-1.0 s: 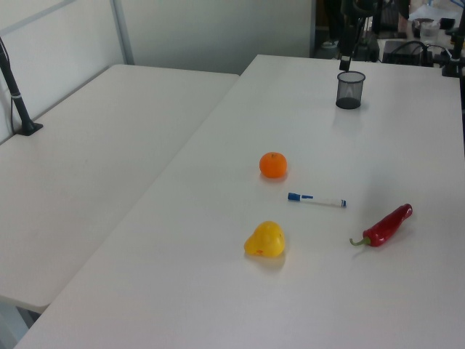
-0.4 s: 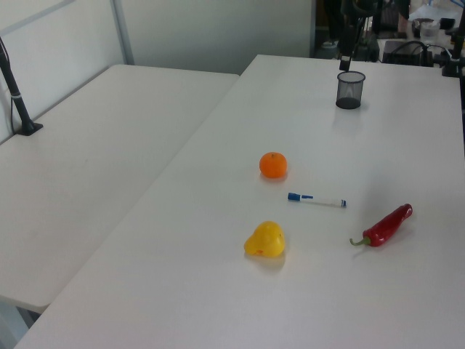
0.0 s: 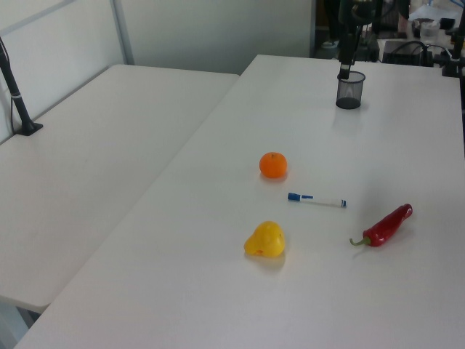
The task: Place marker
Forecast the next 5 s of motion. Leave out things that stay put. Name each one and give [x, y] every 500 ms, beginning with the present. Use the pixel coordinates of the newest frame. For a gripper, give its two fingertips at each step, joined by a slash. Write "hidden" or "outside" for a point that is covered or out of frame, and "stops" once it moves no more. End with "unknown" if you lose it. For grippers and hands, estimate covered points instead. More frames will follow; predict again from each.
white marker with blue cap: [317, 200] [317, 200] [317, 200] [317, 200] [317, 200] [317, 200] [317, 199] [316, 197] [315, 159] [331, 124] [349, 93]
gripper: [349, 65]/[343, 78] [343, 90]/[339, 104] [331, 119]/[328, 135] [318, 143]/[314, 162] [309, 169]/[301, 190] [309, 184]/[300, 205] [306, 196]/[304, 204] [305, 195]/[303, 200] [303, 158]/[301, 162] [320, 123]/[317, 126] [340, 88]/[338, 90]

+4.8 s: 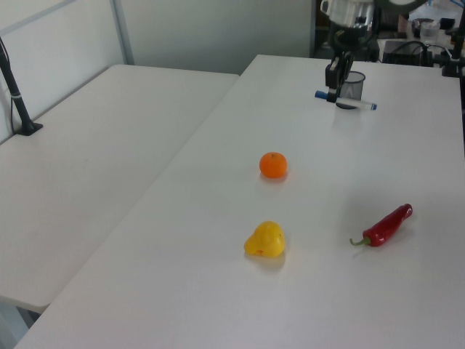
white marker with blue cap: [345, 100] [356, 82] [351, 54] [349, 37] [348, 38] [347, 41] [347, 58] [347, 78] [348, 83] stops
gripper: [332, 101]/[330, 103] [343, 81]/[341, 83] [340, 52]/[337, 53] [342, 31]/[338, 32] [343, 24]/[340, 25] [343, 34]/[339, 36] [343, 52]/[339, 54] [345, 60]/[340, 63] [354, 50]/[336, 61] [375, 25]/[356, 33] [385, 6]/[366, 8]

